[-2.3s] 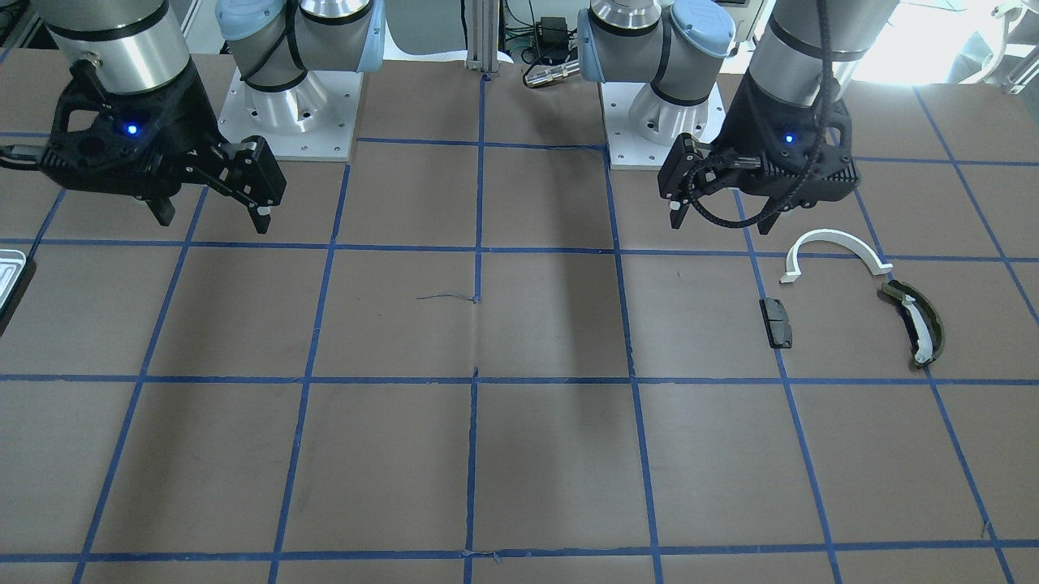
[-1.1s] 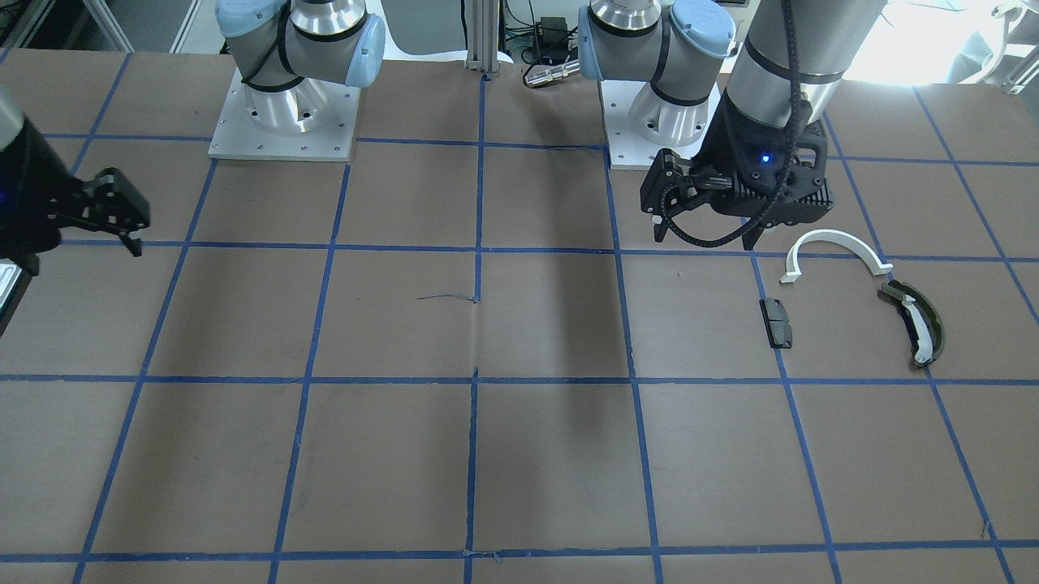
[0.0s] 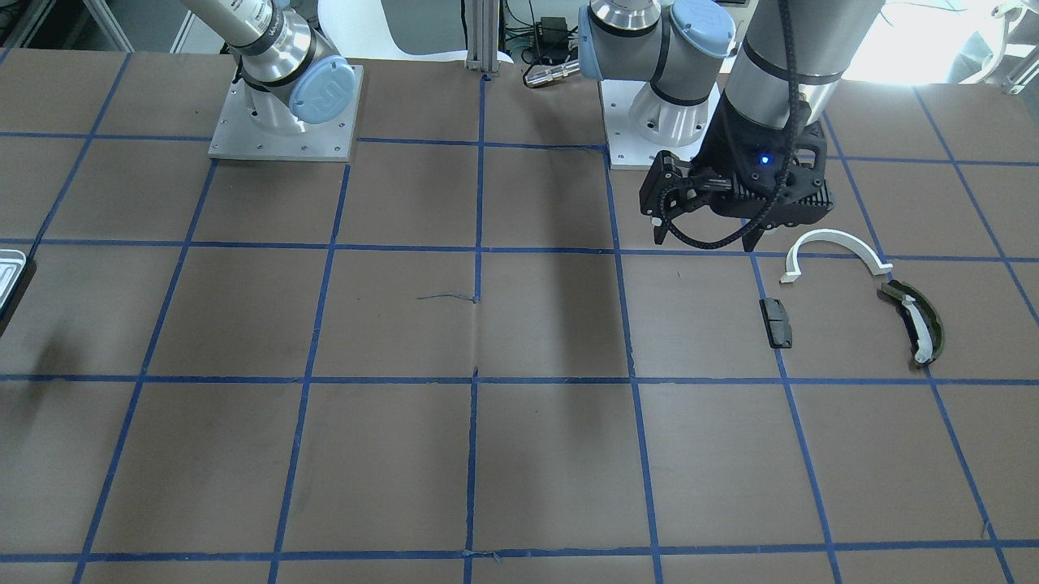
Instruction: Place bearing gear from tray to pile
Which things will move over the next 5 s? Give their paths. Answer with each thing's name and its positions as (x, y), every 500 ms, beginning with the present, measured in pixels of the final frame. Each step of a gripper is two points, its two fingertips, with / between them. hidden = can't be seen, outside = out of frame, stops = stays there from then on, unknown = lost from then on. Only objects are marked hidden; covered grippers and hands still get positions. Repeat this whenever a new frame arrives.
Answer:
robot's left gripper: (741, 248)/(660, 241) (742, 247)/(661, 240) (741, 247)/(661, 241) (740, 248)/(659, 240) (740, 248)/(659, 241) (740, 247)/(660, 240) (743, 247)/(662, 240) (745, 245)/(665, 238) (744, 246)/(664, 239) (742, 294)/(663, 286) (687, 348)/(615, 341)
robot's right gripper: outside outside (0, 296)/outside outside outside outside (175, 317)/(160, 329) (418, 310)/(407, 321) (478, 326)/(467, 336) (434, 324)/(392, 358) (198, 325)/(123, 357)

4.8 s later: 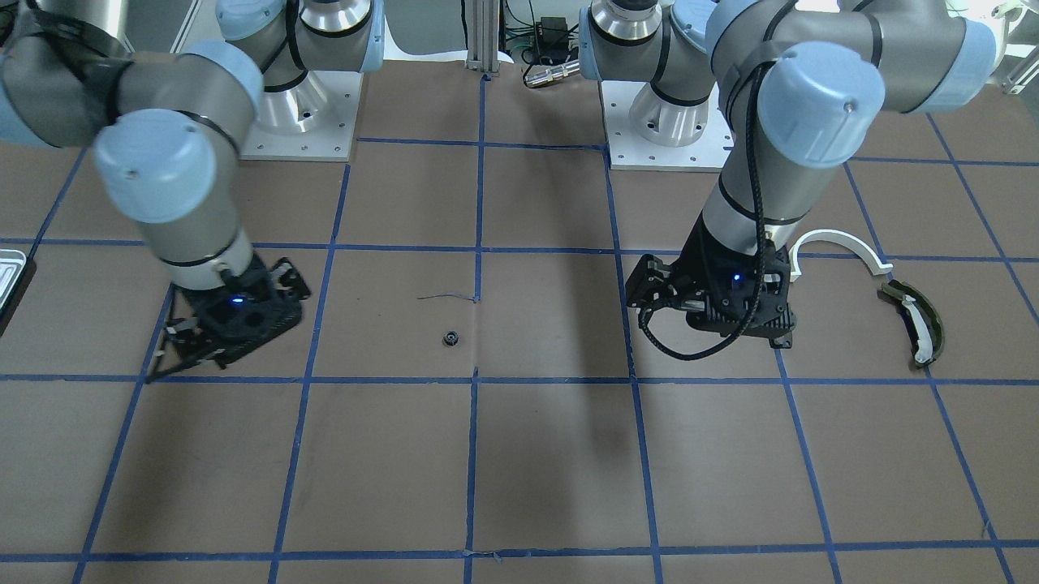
robot's left gripper: (715, 331)/(642, 323) (597, 370)/(529, 364) (500, 347)/(438, 346) (481, 343)/(425, 342) (470, 343)/(435, 343) (459, 345)/(441, 344) (511, 354)/(491, 353) (696, 354)/(674, 351) (836, 334)/(816, 330) (845, 322)/(828, 318) (846, 333)/(829, 330)
robot's right gripper: (289, 322)/(224, 360) (51, 310)/outside outside outside outside outside outside (146, 337)/(128, 346) (373, 338)/(357, 343) (480, 345)/(465, 348) (489, 351)/(462, 357)

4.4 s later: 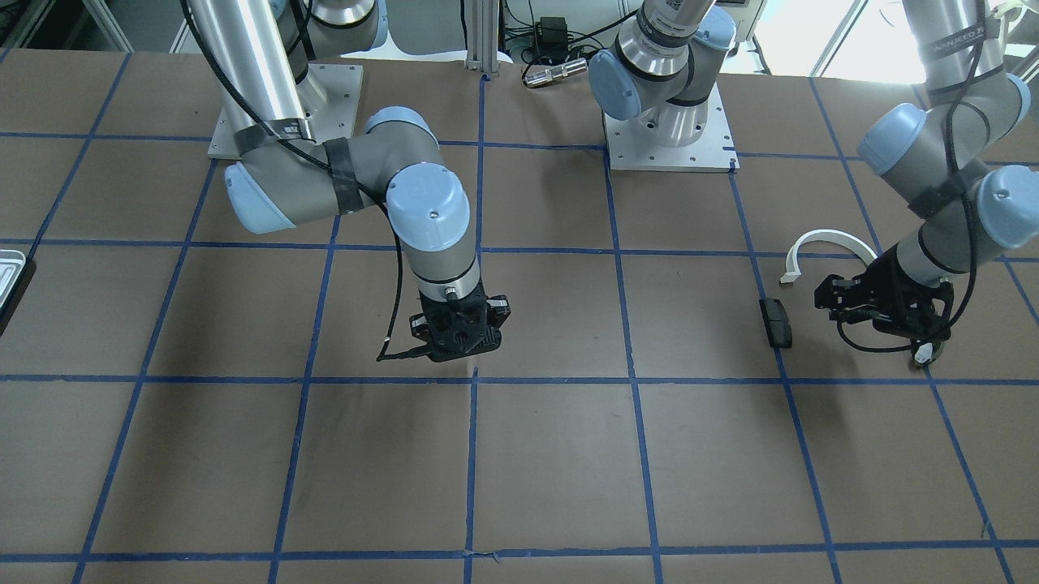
robot's left gripper: (844, 322)/(826, 318) (848, 332)/(830, 329) (853, 339)/(826, 335) (822, 361)/(763, 350) (653, 359)/(589, 359) (532, 366)/(474, 372) (489, 371)/(437, 377) (466, 382)/(450, 383) (507, 387)/(492, 388) (695, 365)/(679, 363) (819, 328)/(804, 325)
robot's right gripper: (475, 343)/(460, 347) (488, 351)/(468, 355) (453, 343)/(388, 351) (352, 305)/(275, 310) (299, 301)/(218, 304) (293, 230)/(212, 218) (298, 215)/(221, 200) (254, 229)/(171, 211) (239, 254)/(155, 235) (248, 269)/(165, 250) (245, 264)/(161, 245)

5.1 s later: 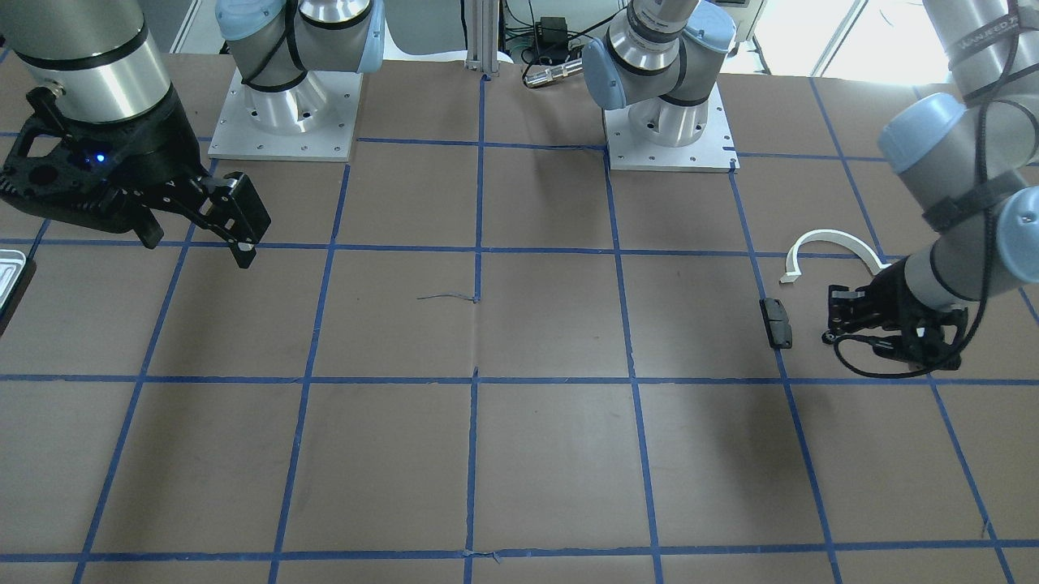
robot's left gripper: (842, 326)/(827, 323) (883, 328)/(871, 326) (864, 341)/(852, 338) (860, 343)/(845, 339) (861, 351)/(834, 344) (788, 314)/(753, 308) (722, 236)/(671, 232) (729, 222)/(667, 216) (752, 217)/(671, 211) stops
robot's right gripper: (245, 260)/(161, 242) (241, 244)/(155, 226) (241, 241)/(155, 223) (244, 227)/(158, 209) (249, 228)/(164, 210) (261, 236)/(177, 220) stops

